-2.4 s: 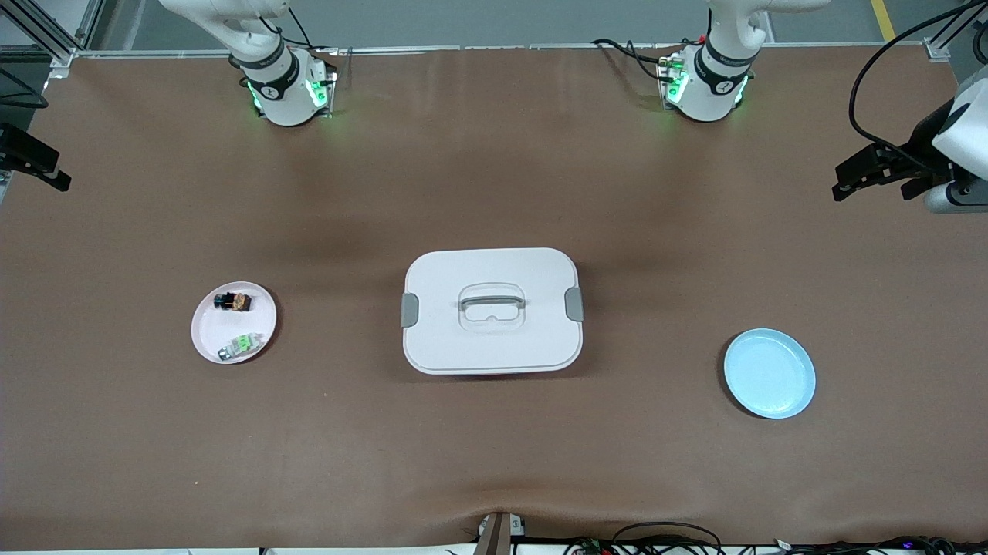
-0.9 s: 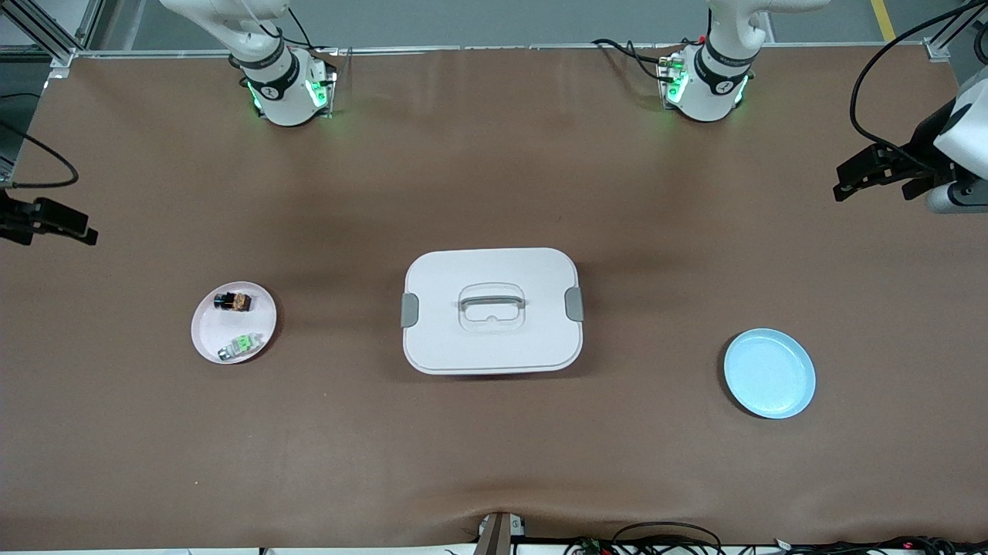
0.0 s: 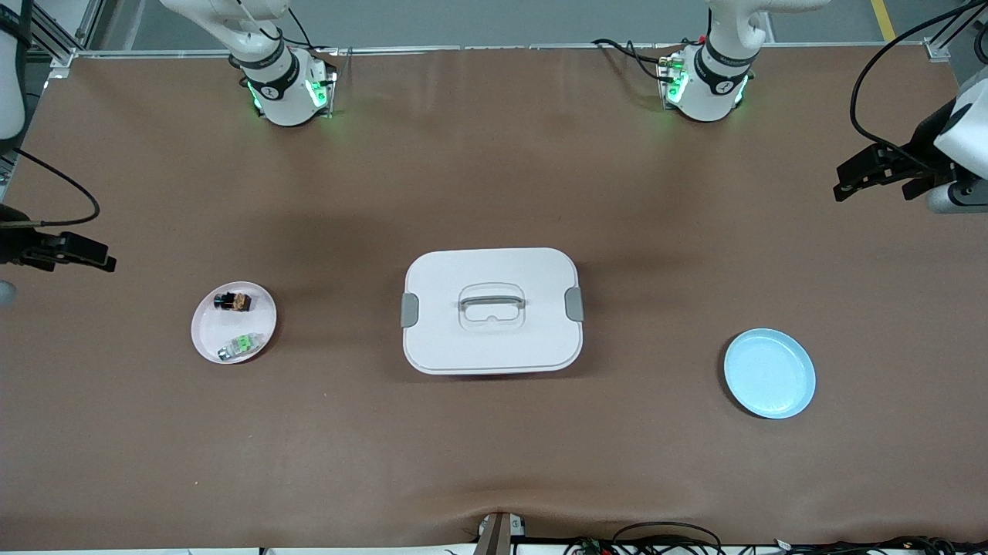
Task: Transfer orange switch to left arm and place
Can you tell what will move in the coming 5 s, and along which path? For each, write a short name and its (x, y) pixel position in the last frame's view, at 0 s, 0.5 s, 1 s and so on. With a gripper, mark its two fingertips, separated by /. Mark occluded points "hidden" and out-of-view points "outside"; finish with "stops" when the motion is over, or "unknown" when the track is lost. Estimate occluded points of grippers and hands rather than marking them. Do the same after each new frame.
robot's right gripper: (55, 265)/(111, 266) (92, 279)/(142, 280) (115, 285)/(161, 286) (136, 286)/(180, 287) (151, 290)/(193, 292) (165, 303)/(206, 305) (174, 305)/(214, 308) (188, 306)/(226, 309) (199, 304)/(238, 306) stops

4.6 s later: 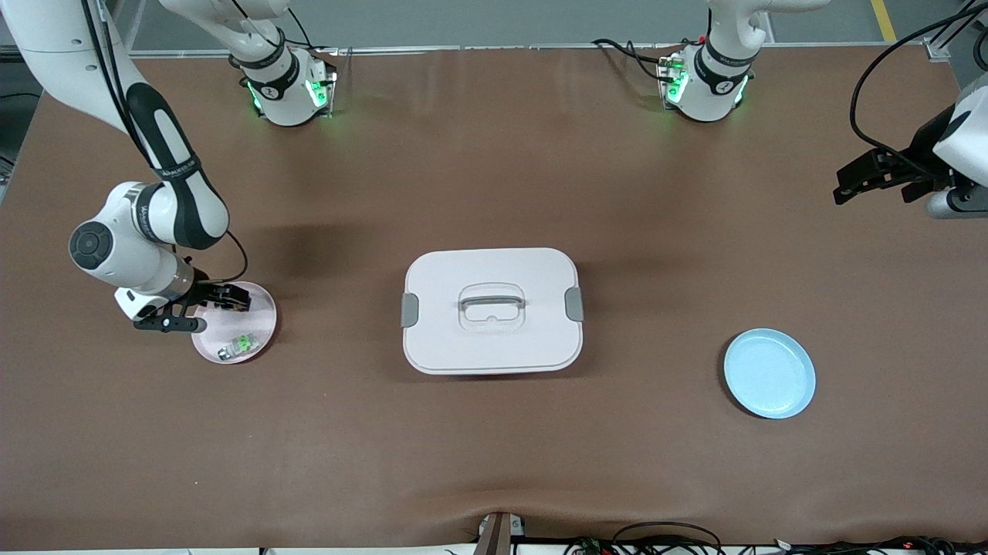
orange and black switch: (233, 302) (233, 302) (233, 302) (233, 302) (233, 302) (233, 302) (233, 302) (233, 302) (233, 302) (232, 302) (260, 297)
robot's right gripper: (204, 302)/(242, 303) (205, 302)/(243, 303) (205, 301)/(243, 302) (206, 300)/(244, 301) (210, 301)/(248, 302) (212, 301)/(250, 302) (221, 302)/(249, 302) (221, 302)/(249, 302) (214, 300)/(243, 301) (205, 294)/(234, 302) (247, 281)/(269, 299)

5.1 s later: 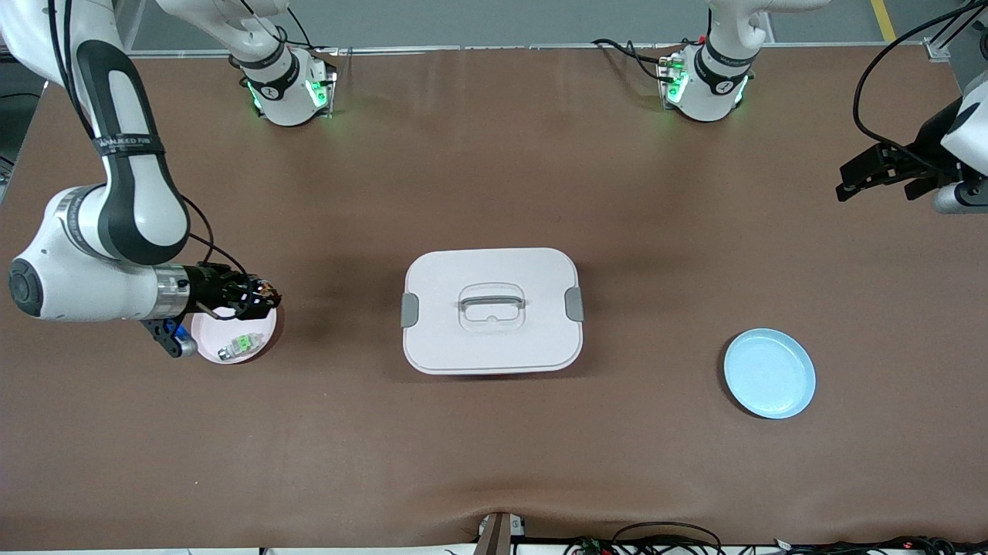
orange and black switch: (267, 296) (306, 290) (339, 284) (366, 277) (392, 273) (421, 271) (445, 261) (470, 252) (487, 247) (488, 253) (488, 255)
robot's left gripper: (840, 196)/(902, 195) (813, 172)/(868, 178) (757, 158)/(795, 169) (654, 186)/(691, 189) (575, 202)/(616, 206) (511, 211)/(555, 219) (471, 223)/(515, 232) (463, 231)/(506, 238) (459, 235)/(502, 242) (468, 244)/(485, 246) (469, 245)/(484, 247)
robot's right gripper: (257, 280)/(278, 300) (303, 276)/(317, 304) (347, 267)/(357, 302) (370, 256)/(377, 296) (399, 247)/(406, 290) (424, 247)/(427, 291) (460, 232)/(462, 276) (475, 225)/(478, 269) (496, 220)/(498, 263) stops

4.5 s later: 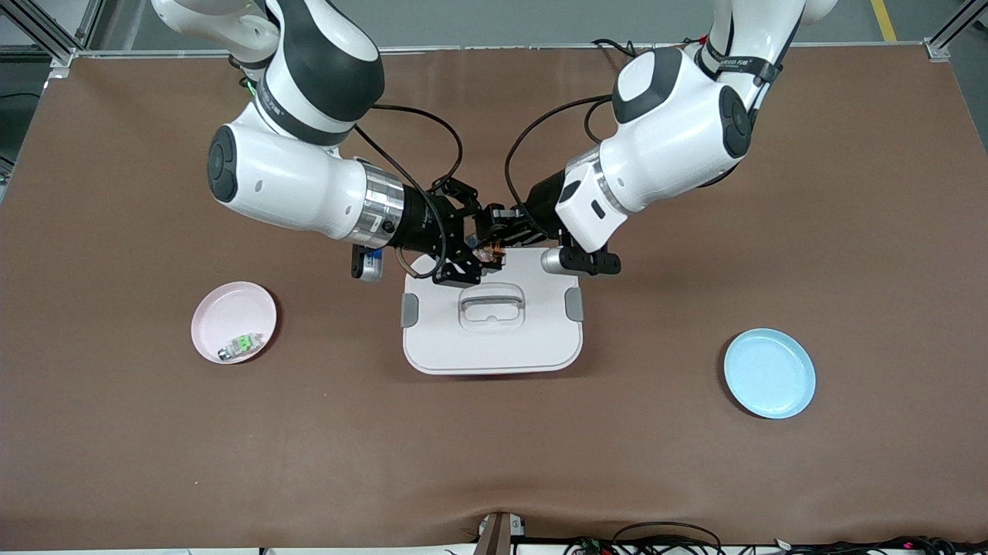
orange and black switch: (488, 253) (488, 255) (489, 257) (489, 257) (489, 257) (532, 257) (621, 260) (721, 269) (807, 289) (844, 305) (837, 323)
robot's left gripper: (468, 244)/(485, 246) (469, 245)/(485, 247) (469, 246)/(485, 248) (468, 246)/(484, 248) (466, 244)/(482, 246) (497, 247)/(513, 249) (591, 228)/(610, 230) (694, 250)/(713, 248) (790, 283)/(807, 276) (836, 311)/(846, 297) (840, 344)/(841, 325)
robot's right gripper: (497, 223)/(499, 267) (497, 224)/(499, 268) (497, 226)/(499, 269) (497, 224)/(498, 272) (495, 223)/(496, 280) (494, 224)/(495, 280) (472, 234)/(478, 289) (406, 242)/(428, 288) (356, 255)/(389, 289) (294, 270)/(335, 292) (193, 281)/(238, 291)

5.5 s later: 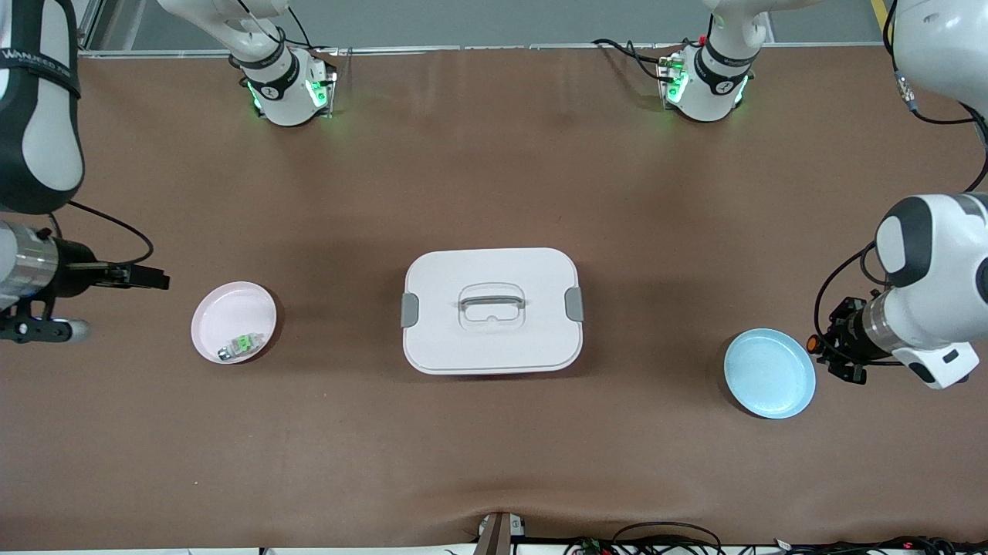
orange and black switch: (821, 347) (809, 365) (786, 367) (781, 367) (777, 367) (775, 368) stops
robot's left gripper: (823, 361)/(823, 343) (810, 377)/(808, 360) (784, 379)/(783, 363) (777, 378)/(776, 363) (775, 378)/(774, 362) (770, 379)/(769, 364) (768, 380)/(766, 364) (769, 395)/(765, 354) (768, 396)/(766, 354) (750, 392)/(760, 353) (739, 374)/(770, 349)
robot's right gripper: (112, 280)/(164, 282) (56, 274)/(112, 275) (28, 262)/(87, 262) (8, 261)/(69, 261) (0, 237)/(64, 236) (20, 224)/(84, 221) (37, 209)/(99, 209) (56, 208)/(117, 211) (50, 205)/(111, 210) (18, 201)/(76, 210) (34, 201)/(92, 208)

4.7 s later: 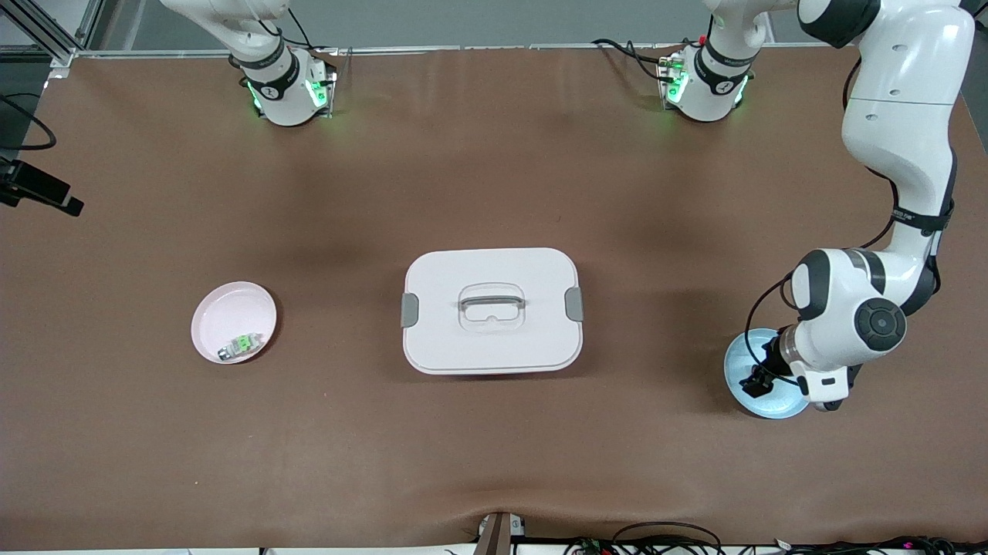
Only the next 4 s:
robot's left gripper: (745, 384)/(766, 351) (733, 367)/(771, 352) (738, 358)/(782, 355) (765, 336)/(814, 334) (788, 287)/(842, 286) (804, 232)/(859, 229) (830, 187)/(890, 184) (854, 169)/(920, 165) (846, 196)/(911, 193)
robot's right gripper: (22, 201)/(79, 210) (45, 202)/(103, 208) stops

